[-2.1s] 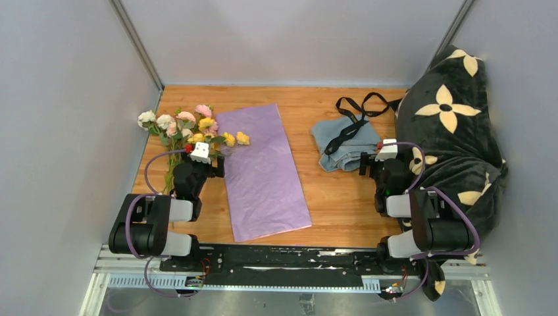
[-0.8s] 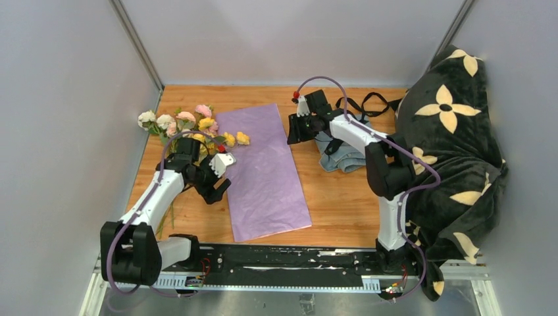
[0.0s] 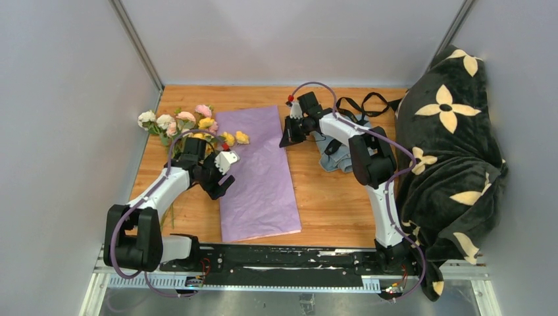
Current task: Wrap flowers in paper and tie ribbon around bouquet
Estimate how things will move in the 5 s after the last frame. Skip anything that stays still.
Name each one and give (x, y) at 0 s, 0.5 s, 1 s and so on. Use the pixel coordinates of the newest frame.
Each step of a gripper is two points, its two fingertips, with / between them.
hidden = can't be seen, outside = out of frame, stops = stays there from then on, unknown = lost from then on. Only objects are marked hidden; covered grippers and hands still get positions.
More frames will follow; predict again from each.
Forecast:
pink and purple wrapping paper: (258, 173) (268, 173) (283, 163) (274, 155) (268, 149) (266, 147) (265, 149) (258, 157) (253, 163) stops
yellow flower stem: (203, 152) (203, 150) (199, 150) (197, 153) (195, 155) stops
folded blue denim cloth: (346, 144) (346, 144) (346, 144) (346, 144) (346, 144) (346, 144) (346, 144) (347, 145) (348, 144) (359, 138) (372, 131)
black ribbon: (358, 119) (358, 119) (358, 119) (358, 119) (358, 119) (358, 119) (358, 119) (358, 119) (359, 118) (368, 113) (378, 109)
robot's left gripper: (214, 178)/(225, 193) (225, 160)/(236, 177) (239, 148)/(247, 173) (228, 150)/(238, 175) (226, 171)/(230, 199) (231, 170)/(237, 192) (230, 155)/(230, 155) (218, 154)/(218, 154) (213, 163)/(213, 163) stops
robot's right gripper: (280, 146)/(280, 146) (286, 138)/(286, 138) (296, 110)/(296, 110) (293, 86)/(293, 86) (277, 88)/(277, 88) (275, 89)/(275, 89) (273, 96)/(273, 96) (298, 132)/(311, 130) (311, 155)/(311, 155) (334, 140)/(334, 140) (340, 127)/(343, 127)

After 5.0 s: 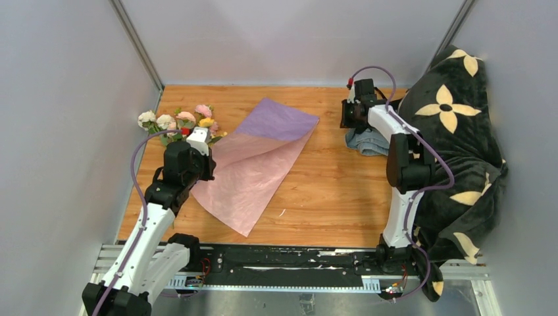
pink and purple wrapping paper: (253, 163) (252, 161) (252, 161) (266, 155) (280, 149) (289, 154) (288, 162) (286, 167) stops
robot's left gripper: (215, 163)/(215, 163) (216, 154)/(216, 154) (218, 155)/(218, 155) (211, 149)/(211, 149) (224, 166)/(225, 165) (179, 146)/(204, 154) (154, 178)/(167, 187) (156, 188)/(162, 193) (157, 179)/(164, 184) (173, 179)/(181, 183) (174, 187)/(178, 189)
robot's right gripper: (341, 127)/(344, 127) (315, 125)/(323, 130) (309, 117)/(314, 122) (319, 126)/(319, 126) (367, 122)/(367, 122) (375, 128)/(379, 129) (321, 129)/(332, 126) (298, 148)/(305, 145) (282, 146)/(289, 141) (275, 143)/(282, 139) (273, 146)/(280, 142)

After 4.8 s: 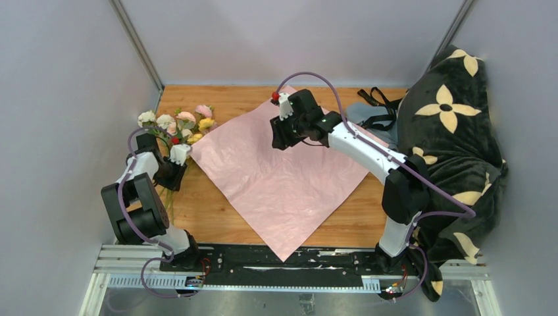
yellow flower stem: (190, 154) (190, 154) (188, 148) (179, 113) (194, 87) (216, 64) (216, 70) (221, 70) (252, 71) (295, 108) (304, 127)
thin stem with pale bud: (177, 166) (177, 166) (175, 160) (160, 130) (176, 129) (201, 139) (197, 153) (208, 171) (235, 189) stops
robot's left gripper: (174, 186)/(179, 189) (167, 183)/(175, 187) (171, 196)/(176, 198) (155, 169)/(155, 169) (169, 122)/(169, 122) (200, 125)/(200, 125) (201, 133)/(201, 133) (171, 134)/(192, 140) (153, 148)/(176, 151) (155, 154)/(177, 157) (155, 156)/(178, 161)
robot's right gripper: (273, 146)/(280, 141) (274, 146)/(281, 141) (274, 147)/(281, 142) (276, 147)/(283, 142) (270, 135)/(278, 130) (229, 114)/(237, 107) (192, 105)/(199, 100) (198, 95)/(198, 95) (266, 97)/(266, 97) (288, 138)/(288, 138) (283, 130)/(295, 127)

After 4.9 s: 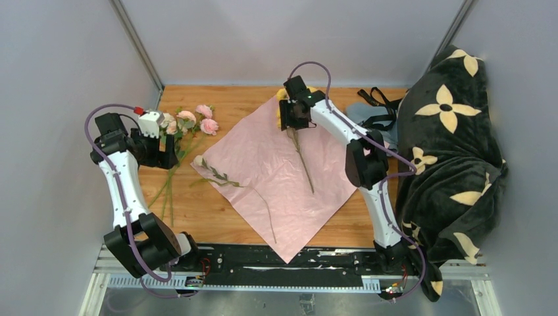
thin stem with pale bud: (234, 190) (234, 190) (251, 159) (269, 128) (275, 126) (271, 142) stops
peach flower stem: (174, 155) (174, 155) (174, 155) (174, 155) (174, 155) (174, 155) (174, 155) (171, 142) (165, 120) (197, 93) (235, 84)
robot's left gripper: (156, 156)/(178, 160) (157, 158)/(178, 162) (160, 161)/(181, 165) (159, 161)/(180, 166) (156, 162)/(178, 167) (152, 178)/(173, 182) (160, 172)/(169, 172) (170, 163)/(175, 164) (171, 159)/(171, 159) (179, 103)/(179, 103) (234, 116)/(234, 116)
robot's right gripper: (282, 130)/(294, 129) (248, 183)/(255, 172) (254, 191)/(254, 190) (255, 150)/(255, 150) (288, 147)/(290, 146) (298, 145)/(308, 140) (300, 153)/(308, 151) (301, 154)/(309, 152) (301, 154)/(309, 152) (276, 133)/(287, 126) (230, 107)/(239, 98)

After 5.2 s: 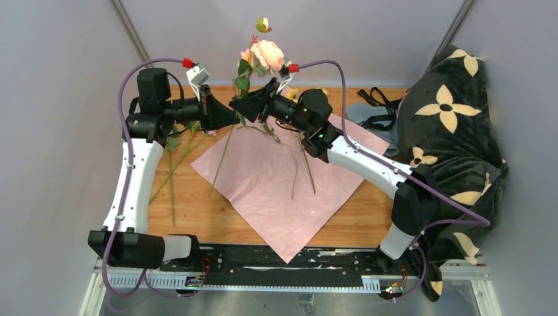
peach flower stem: (246, 87) (274, 83) (287, 128) (294, 133) (295, 133) (295, 133) (298, 128) (286, 103) (286, 118) (284, 129) (284, 129)
white flower stem: (166, 150) (166, 150) (166, 150) (166, 150) (168, 148) (158, 120) (155, 106) (156, 100) (158, 100) (176, 91) (193, 80)
robot's left gripper: (239, 119)/(239, 119) (201, 116)/(221, 127) (158, 158)/(182, 166) (159, 159)/(171, 160) (170, 156)/(170, 156) (163, 138)/(163, 138) (160, 127)/(160, 127) (161, 124)/(161, 124) (164, 124)/(164, 124) (189, 116)/(189, 116) (205, 101)/(205, 101)
robot's right gripper: (230, 102)/(235, 98) (269, 94)/(269, 94) (288, 126)/(290, 125) (295, 115)/(301, 114) (299, 133)/(309, 129) (311, 147)/(318, 142) (315, 145)/(315, 145) (298, 127)/(298, 127) (288, 139)/(289, 139) (267, 131)/(279, 127) (206, 138)/(215, 128)

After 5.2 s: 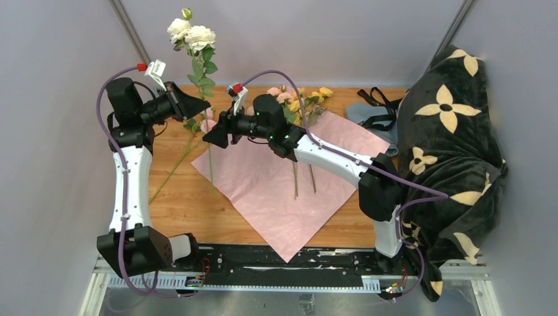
white flower stem: (199, 77) (208, 83) (280, 106) (285, 118) stops
pink flower stem: (187, 148) (187, 148) (187, 148) (187, 148) (187, 148) (182, 139) (173, 104) (178, 70) (206, 74) (263, 91) (269, 117)
robot's left gripper: (209, 103)/(209, 103) (198, 110)/(214, 112) (160, 156)/(183, 163) (161, 169)/(175, 174) (171, 159)/(182, 163) (180, 158)/(180, 158) (173, 117)/(173, 117) (192, 98)/(192, 98) (198, 106)/(206, 108) (183, 148)/(205, 152) (196, 160)/(216, 164)
robot's right gripper: (203, 138)/(211, 130) (224, 133)/(224, 133) (288, 134)/(288, 134) (294, 137)/(300, 135) (299, 128)/(306, 126) (302, 128)/(309, 127) (295, 126)/(304, 123) (201, 140)/(213, 125) (209, 134)/(209, 134) (288, 137)/(288, 137) (285, 150)/(289, 149)

